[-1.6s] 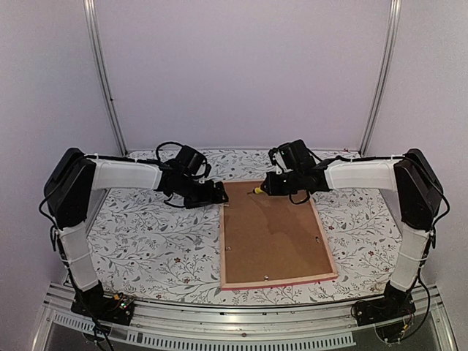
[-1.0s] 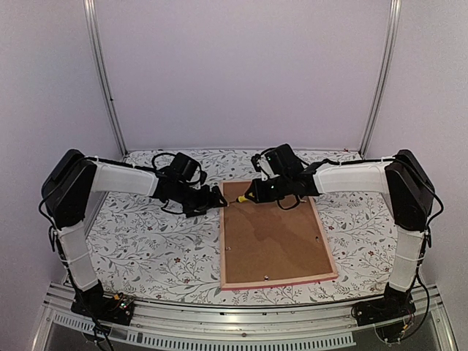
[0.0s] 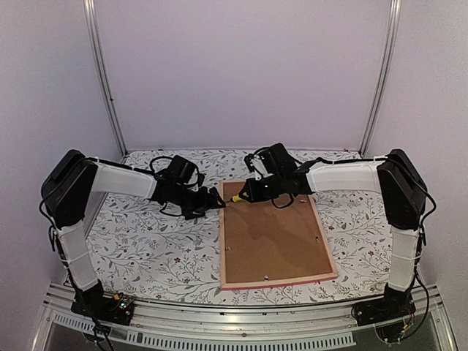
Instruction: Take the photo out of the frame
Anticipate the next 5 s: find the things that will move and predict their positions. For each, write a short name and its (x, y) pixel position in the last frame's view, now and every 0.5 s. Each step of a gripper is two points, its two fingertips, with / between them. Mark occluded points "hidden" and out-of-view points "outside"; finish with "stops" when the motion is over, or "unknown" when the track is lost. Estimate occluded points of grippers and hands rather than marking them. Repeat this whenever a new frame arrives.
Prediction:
yellow screwdriver: (237, 198) (238, 200) (239, 203) (239, 205) (239, 211) (239, 221) (240, 230) (240, 238) (240, 242) (241, 245) (242, 249)
robot's right gripper: (241, 196)/(244, 196) (241, 198)/(245, 197) (242, 202)/(246, 201) (244, 203)/(247, 203) (244, 209)/(248, 208) (244, 219)/(248, 218) (245, 229)/(248, 228) (245, 236)/(249, 235) (246, 242)/(249, 240) (246, 245)/(249, 242) (247, 248)/(251, 246)

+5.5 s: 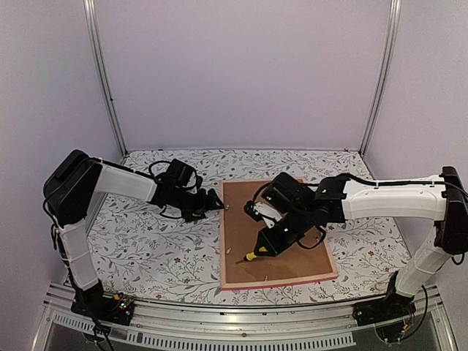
pink wooden picture frame: (272, 232) (272, 232) (273, 233) (273, 233) (272, 233) (267, 239) (263, 230) (265, 225) stops
yellow screwdriver: (251, 256) (268, 265) (282, 261) (291, 226) (301, 200) (306, 188) (307, 184) (306, 183) (302, 180) (298, 175) (296, 174)
robot's left gripper: (204, 216)/(223, 207) (205, 215)/(223, 206) (206, 218)/(223, 212) (215, 216)/(229, 216) (220, 221)/(227, 222) (219, 217)/(223, 219) (233, 193)/(236, 194) (240, 176)/(247, 181) (212, 166)/(225, 167) (184, 209)/(198, 203) (187, 223)/(199, 217)
robot's right gripper: (258, 254)/(262, 252) (277, 265)/(281, 263) (287, 256)/(291, 254) (297, 220)/(302, 219) (309, 193)/(314, 193) (311, 185)/(316, 185) (312, 182)/(316, 182) (311, 181)/(316, 181) (309, 182)/(313, 182) (303, 174)/(307, 174) (300, 169)/(304, 169)

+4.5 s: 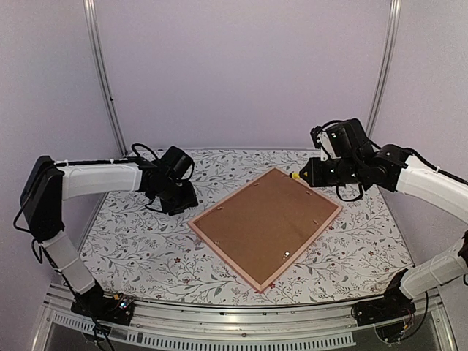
pink wooden picture frame: (265, 224) (265, 224) (265, 224) (265, 224) (274, 222) (289, 228) (295, 231) stops
yellow screwdriver: (298, 175) (296, 173) (294, 172) (292, 172) (290, 178) (279, 195) (264, 220) (260, 231) (257, 228) (254, 225) (252, 223)
robot's left gripper: (184, 210)/(197, 205) (187, 224)/(199, 217) (186, 228)/(197, 222) (189, 227)/(198, 223) (199, 217)/(205, 215) (218, 206)/(222, 205) (225, 203)/(229, 203) stops
robot's right gripper: (302, 174)/(307, 174) (300, 169)/(304, 169) (299, 168)/(303, 168) (298, 171)/(302, 171) (296, 177)/(301, 177) (284, 196)/(287, 196) (265, 224)/(269, 223) (264, 229)/(268, 228) (262, 227)/(266, 226) (260, 223)/(264, 223) (258, 221)/(262, 221)

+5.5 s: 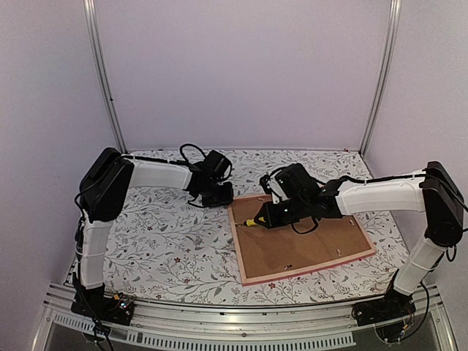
yellow screwdriver: (252, 222) (252, 222) (252, 220) (253, 218) (257, 217) (259, 209) (260, 194) (261, 179) (261, 165) stops
robot's left gripper: (227, 203)/(230, 203) (227, 203)/(230, 203) (227, 203)/(230, 203) (227, 203)/(230, 203) (226, 203)/(231, 202) (229, 188)/(237, 187) (221, 180)/(234, 174) (226, 186)/(238, 173) (232, 176)/(235, 161) (233, 165)/(232, 156) (235, 164)/(234, 160)
robot's right gripper: (258, 220)/(261, 219) (258, 219)/(261, 219) (259, 218)/(263, 218) (260, 217)/(264, 216) (261, 215)/(266, 215) (266, 214)/(270, 214) (270, 202)/(274, 202) (271, 179)/(275, 180) (271, 164)/(273, 166) stops

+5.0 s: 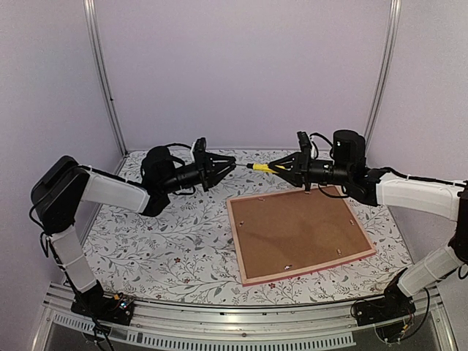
yellow screwdriver: (260, 167) (261, 165) (261, 165) (246, 166) (202, 156) (181, 165) (179, 172) (178, 178) (175, 183) stops
robot's left gripper: (235, 164)/(234, 159) (236, 161)/(236, 160) (236, 160)/(236, 159) (228, 160)/(228, 160) (182, 151)/(182, 151) (158, 164)/(158, 164) (160, 166)/(160, 166) (159, 174)/(160, 173) (153, 183)/(156, 176) (150, 185)/(154, 175) (150, 185)/(159, 171)
robot's right gripper: (271, 166)/(272, 169) (272, 164)/(273, 167) (273, 164)/(274, 167) (271, 162)/(278, 178) (275, 160)/(285, 176) (288, 151)/(302, 164) (291, 151)/(307, 162) (291, 152)/(307, 163) (292, 152)/(307, 163) (291, 153)/(307, 164) (287, 157)/(305, 165)

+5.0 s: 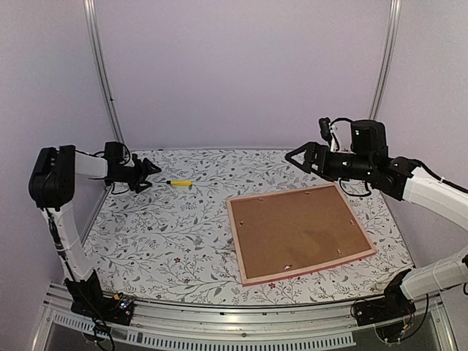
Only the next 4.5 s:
pink wooden picture frame: (297, 233) (297, 233) (297, 233) (297, 233) (297, 233) (297, 233) (296, 232) (295, 228) (290, 223) (279, 216)
robot's left gripper: (151, 184)/(161, 170) (171, 184)/(183, 172) (190, 191)/(205, 182) (200, 198)/(216, 190) (224, 182)/(240, 181) (241, 185)/(258, 186) (245, 190)/(261, 192) (247, 192)/(263, 194) (239, 198)/(255, 201) (227, 210)/(246, 214)
robot's right gripper: (287, 157)/(305, 165) (281, 171)/(304, 176) (270, 205)/(295, 204) (255, 232)/(277, 225) (281, 247)/(307, 243) (304, 258)/(331, 261) (306, 266)/(332, 272) (307, 252)/(331, 263) (312, 237)/(335, 248) (306, 213)/(330, 221)

